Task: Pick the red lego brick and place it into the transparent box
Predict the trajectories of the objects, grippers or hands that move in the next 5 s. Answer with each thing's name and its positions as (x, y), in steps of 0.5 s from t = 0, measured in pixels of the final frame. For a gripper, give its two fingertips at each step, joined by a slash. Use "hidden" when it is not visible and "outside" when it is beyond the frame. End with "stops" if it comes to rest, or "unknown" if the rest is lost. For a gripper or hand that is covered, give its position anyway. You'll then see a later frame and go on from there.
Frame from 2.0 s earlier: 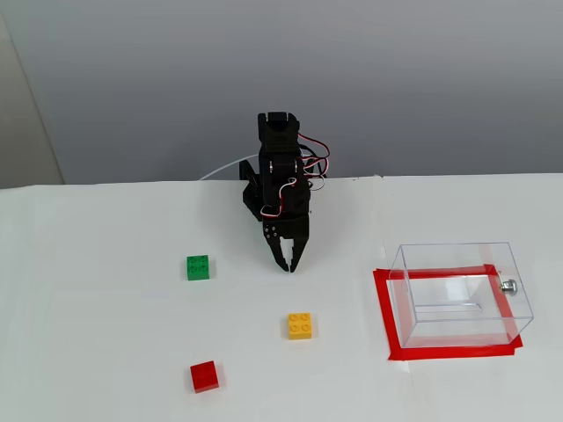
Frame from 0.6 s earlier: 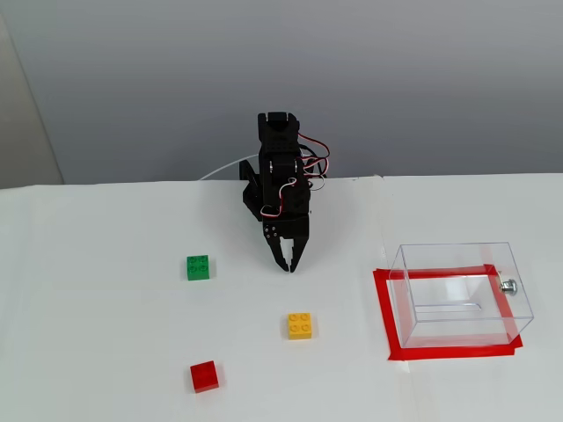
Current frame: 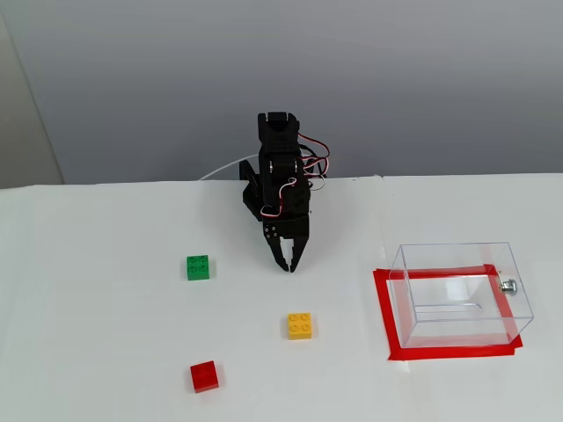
gripper: (288, 288)/(288, 288) (289, 288)/(289, 288) (292, 288)/(292, 288) (280, 284)/(280, 284) (261, 300)/(261, 300) (236, 328)/(236, 328) (203, 358)/(203, 358) (196, 372)/(195, 372) (192, 386)/(183, 386) (207, 384)/(192, 386) (217, 379)/(177, 385)

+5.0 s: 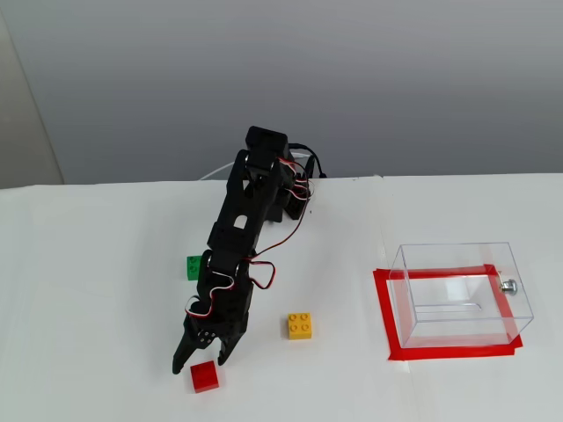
red lego brick: (204, 377) (204, 377) (204, 377) (204, 377) (204, 377) (204, 377) (214, 374) (209, 363) (230, 340) (254, 298) (314, 277)
gripper: (217, 379)/(177, 385) (220, 379)/(175, 389) (224, 384)/(179, 394) (222, 390)/(178, 399) (223, 389)/(188, 396) (223, 379)/(188, 385) (222, 379)/(201, 383) (219, 377)/(196, 380) (234, 362)/(210, 363) (260, 326)/(235, 326) (321, 300)/(298, 305)

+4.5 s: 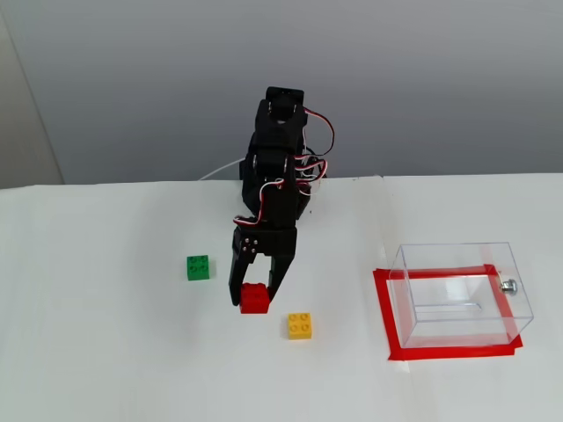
red lego brick: (254, 298) (314, 277) (375, 255) (425, 245) (459, 258) (467, 268) (468, 277) (459, 303) stops
gripper: (260, 326)/(235, 326) (321, 300)/(298, 305) (383, 278)/(366, 288) (429, 260)/(421, 274) (460, 273)/(454, 288) (464, 279)/(460, 294) (468, 279)/(464, 299) (472, 279)/(465, 307) (465, 278)/(464, 282) (460, 268)/(460, 268) (406, 256)/(406, 256)

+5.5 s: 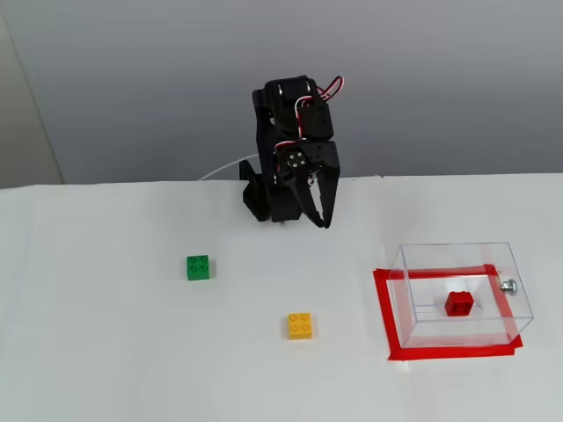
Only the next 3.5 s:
gripper: (330, 252)/(330, 252) (296, 266)/(296, 266) (283, 290)/(283, 290) (281, 307)/(281, 307) (285, 301)/(284, 301) (286, 289)/(286, 289) stops

